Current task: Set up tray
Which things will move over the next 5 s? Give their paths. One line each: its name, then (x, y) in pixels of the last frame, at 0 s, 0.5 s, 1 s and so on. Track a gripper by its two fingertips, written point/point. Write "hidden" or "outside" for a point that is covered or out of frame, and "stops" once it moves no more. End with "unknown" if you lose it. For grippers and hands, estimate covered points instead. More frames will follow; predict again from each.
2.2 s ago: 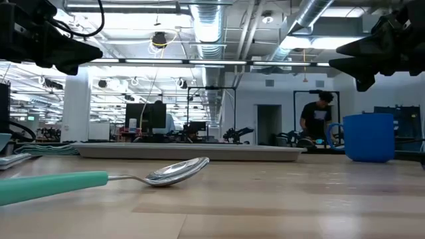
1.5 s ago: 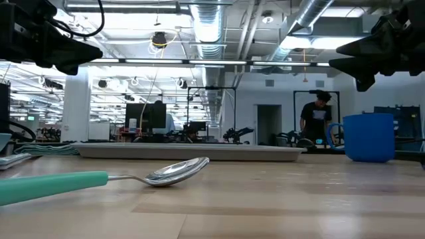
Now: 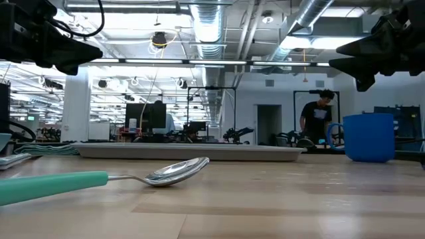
robot's left gripper: (101, 54)/(99, 53) (101, 54)/(99, 53) (101, 54)/(99, 53) (101, 54)/(99, 53) (101, 49)/(99, 48) (101, 23)/(99, 20) (104, 32)/(102, 26) (105, 38)/(105, 34) (103, 30)/(104, 25) (103, 30)/(104, 25) (101, 23)/(102, 18)
robot's right gripper: (336, 53)/(329, 65) (336, 53)/(329, 65) (336, 53)/(329, 65) (336, 53)/(329, 65) (336, 53)/(329, 65) (335, 53)/(329, 65) (335, 47)/(329, 58) (331, 35)/(330, 46) outside/(328, 13) (320, 18)/(321, 31) (348, 75)/(355, 80)

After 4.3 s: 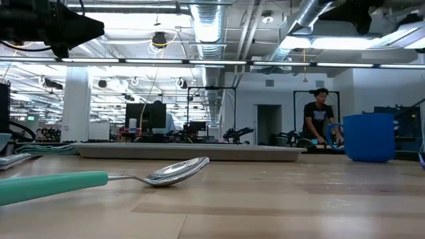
blue mug: (367, 137) (367, 137) (367, 137) (367, 137) (367, 137) (370, 135) (340, 123) (277, 104) (254, 125) (249, 133) (248, 135)
robot's right gripper: (318, 5)/(318, 19) (345, 66)/(352, 73) (366, 95)/(372, 95) (357, 110)/(366, 109) (353, 128)/(362, 125) (359, 143)/(365, 140) (332, 123)/(333, 123) (258, 94)/(259, 95) (241, 123)/(242, 124) (239, 130)/(242, 131) (236, 120)/(240, 122)

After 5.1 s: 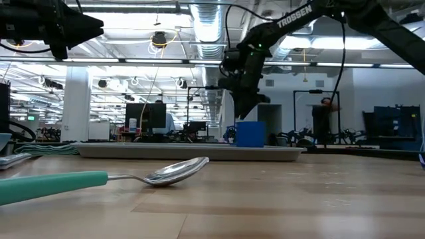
teal plate: (3, 141) (3, 141) (3, 141) (3, 141) (3, 141) (3, 141) (3, 141) (4, 142) (7, 145) (5, 145) (89, 125)
green-handled spoon: (94, 181) (94, 181) (94, 181) (94, 181) (94, 181) (94, 181) (94, 181) (94, 181) (94, 181) (94, 181) (98, 190)
robot's left gripper: (103, 30)/(103, 24) (103, 31)/(104, 26) outside outside (82, 8)/(74, 2) (43, 36)/(27, 28) (6, 91)/outside (7, 128)/outside (2, 149)/outside outside (102, 67)/(102, 67)
robot's right gripper: (236, 117)/(240, 119) (241, 85)/(246, 88) (235, 60)/(238, 64) (247, 8)/(248, 14) outside/(267, 7) (280, 9)/(276, 20) (268, 23)/(265, 34) (266, 29)/(263, 39) (267, 31)/(264, 41) (268, 34)/(265, 44) (268, 34)/(265, 44)

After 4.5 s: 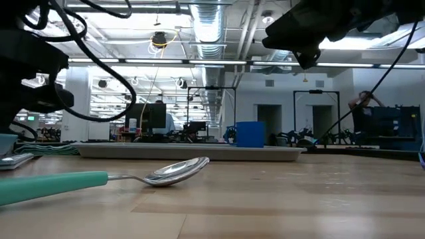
teal plate: (5, 145) (89, 125) (173, 105) (205, 129) (217, 133) (220, 137) (218, 141) (222, 143) (229, 145) (222, 144) (222, 144)
green-handled spoon: (94, 181) (98, 190) (102, 200) (104, 204) stops
robot's left gripper: outside (102, 67)/(102, 67) (168, 67)/(168, 67) (181, 117)/(181, 117) (187, 123)/(187, 123) (193, 130)/(193, 130) (193, 128)/(197, 128) (199, 137)/(200, 137) (214, 154)/(214, 154) (211, 146)/(211, 146) (221, 88)/(221, 88)
robot's right gripper: (268, 34)/(265, 44) (268, 34)/(265, 44) (266, 36)/(263, 45) (263, 58)/(262, 65) (266, 66)/(264, 72) (266, 67)/(265, 73) (267, 69)/(266, 75) (267, 69)/(266, 75) (268, 71)/(266, 77) (268, 71)/(267, 77) (264, 64)/(263, 71)

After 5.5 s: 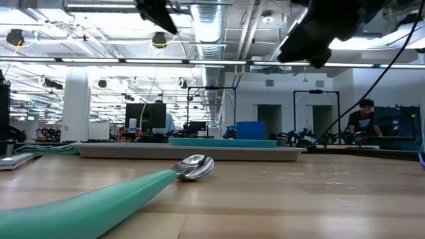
robot's left gripper: (175, 33)/(175, 33) (145, 23)/(145, 23) stops
robot's right gripper: (284, 51)/(281, 58) (318, 35)/(315, 47) (297, 44)/(299, 55) (280, 57)/(284, 67) (314, 91)/(320, 98) (404, 38)/(409, 45) outside outside outside outside outside

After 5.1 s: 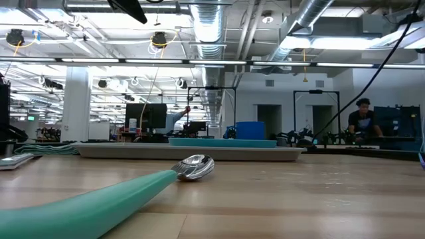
pink bowl: hidden hidden (335, 50) (312, 66) (272, 92) (233, 118) (218, 129) stops
purple metal fork: (423, 162) (423, 162) (404, 168) (392, 172) stops
robot's right gripper: outside outside outside (285, 82)/(286, 83) (267, 117)/(267, 117) (239, 134)/(240, 135) (238, 133)/(241, 134) (239, 127)/(245, 129) (258, 79)/(263, 82) (287, 50)/(289, 54) (315, 61)/(315, 63)

